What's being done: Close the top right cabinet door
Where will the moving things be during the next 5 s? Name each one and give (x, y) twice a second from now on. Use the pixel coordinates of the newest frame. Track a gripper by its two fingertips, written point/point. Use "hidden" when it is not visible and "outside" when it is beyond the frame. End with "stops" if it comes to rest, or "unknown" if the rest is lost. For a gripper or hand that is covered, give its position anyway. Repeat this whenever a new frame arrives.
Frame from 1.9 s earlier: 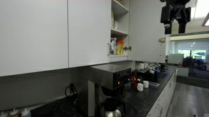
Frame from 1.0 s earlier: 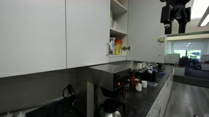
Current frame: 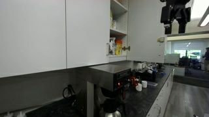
gripper: (181, 34)/(168, 35) (181, 34)/(168, 35) (181, 34)/(168, 35) (178, 33)/(166, 35) (175, 34)/(163, 35) (177, 33)/(165, 35) (180, 32)/(169, 34) (181, 31)/(170, 33) (181, 31)/(170, 33) (181, 31)/(170, 33) (182, 29)/(170, 31)

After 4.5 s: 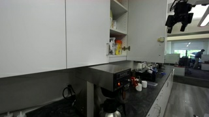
gripper: (181, 31)/(170, 33) (182, 29)/(170, 31) (183, 26)/(171, 27) (180, 28)/(169, 29) (177, 31)/(166, 32) (175, 33)/(165, 34) (173, 34)/(163, 35) (169, 34)/(160, 35) (167, 35)/(159, 35) (164, 35)/(156, 35) (163, 34)/(155, 34)

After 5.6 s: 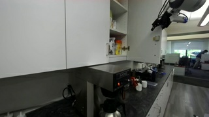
white cabinet door with lock: (145, 31) (143, 31) (141, 31) (139, 31) (137, 31) (136, 31) (134, 31) (133, 32) (131, 32) (127, 32) (125, 31)
gripper: (160, 31)/(152, 31) (155, 30)/(148, 30) (152, 30)/(145, 29) (148, 30)/(142, 29) (144, 31)/(138, 29) (143, 32)/(137, 31) (140, 32)/(135, 31) (136, 34)/(131, 34) (133, 35)/(127, 36) (130, 33)/(124, 34) (126, 34)/(121, 34)

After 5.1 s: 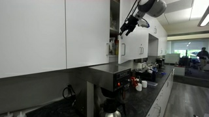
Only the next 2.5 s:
white cabinet door with lock: (124, 31) (123, 31) (122, 31) (121, 31) stops
gripper: (125, 36)/(120, 36) (121, 38)/(116, 38) (121, 37)/(116, 37) (130, 34)/(125, 34) (142, 30)/(137, 30) (154, 30)/(149, 29)

